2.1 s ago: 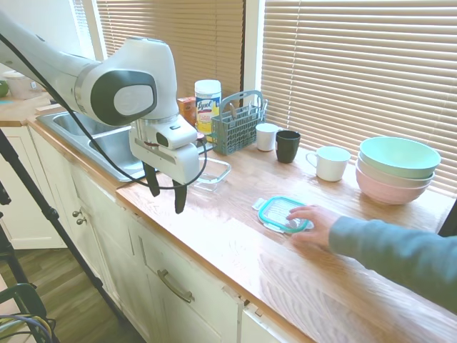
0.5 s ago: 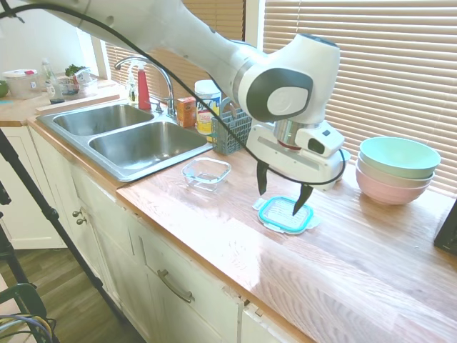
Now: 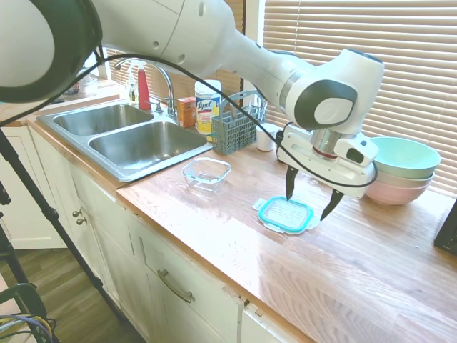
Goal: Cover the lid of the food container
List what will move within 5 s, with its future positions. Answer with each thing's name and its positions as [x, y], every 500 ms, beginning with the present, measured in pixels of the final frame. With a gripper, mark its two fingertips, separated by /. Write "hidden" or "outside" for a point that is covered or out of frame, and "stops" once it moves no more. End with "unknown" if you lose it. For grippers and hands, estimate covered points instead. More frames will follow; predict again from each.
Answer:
clear lid with teal rim: [286, 214] [286, 214] [286, 214] [284, 214] [282, 213] [280, 209] [278, 205] [276, 200] [273, 191] [265, 180] [261, 176]
gripper: [321, 216]/[291, 199] [323, 223]/[296, 201] [322, 226]/[297, 203] [318, 229]/[295, 205] [312, 223]/[290, 200] [312, 224]/[293, 204] [307, 221]/[297, 210] [298, 214]/[296, 212] [294, 196]/[294, 196] [282, 165]/[282, 165] [269, 153]/[269, 153]

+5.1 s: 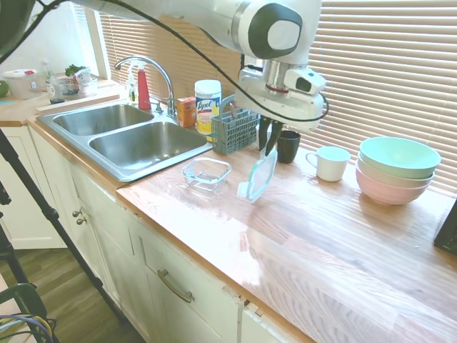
clear lid with teal rim: [261, 175] [250, 173] [240, 165] [229, 167] [227, 167] [227, 164] [226, 160] [226, 156] [224, 155] [222, 154] [217, 156]
gripper: [266, 152]/[266, 152] [244, 150]/[244, 150] [239, 143]/[239, 143] [227, 143]/[227, 143] [226, 144]/[226, 144] [222, 140]/[222, 140] [224, 136]/[224, 136] [225, 133]/[225, 133] [225, 129]/[225, 129] [216, 129]/[216, 129] [207, 133]/[207, 133]

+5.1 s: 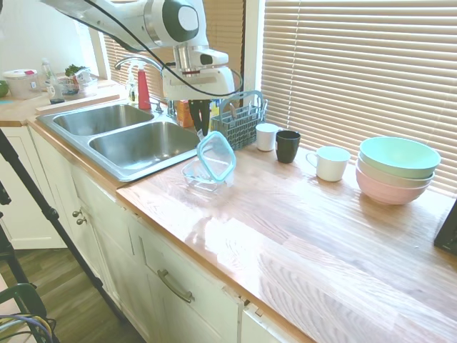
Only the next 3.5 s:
clear lid with teal rim: [216, 156] [214, 159] [211, 161] [209, 163] [212, 166] stops
gripper: [206, 133]/[206, 133] [196, 136]/[196, 136] [188, 141]/[188, 141] [190, 148]/[190, 148] [192, 156]/[192, 156] [191, 157]/[191, 157] [187, 157]/[187, 157] [188, 155]/[180, 156]

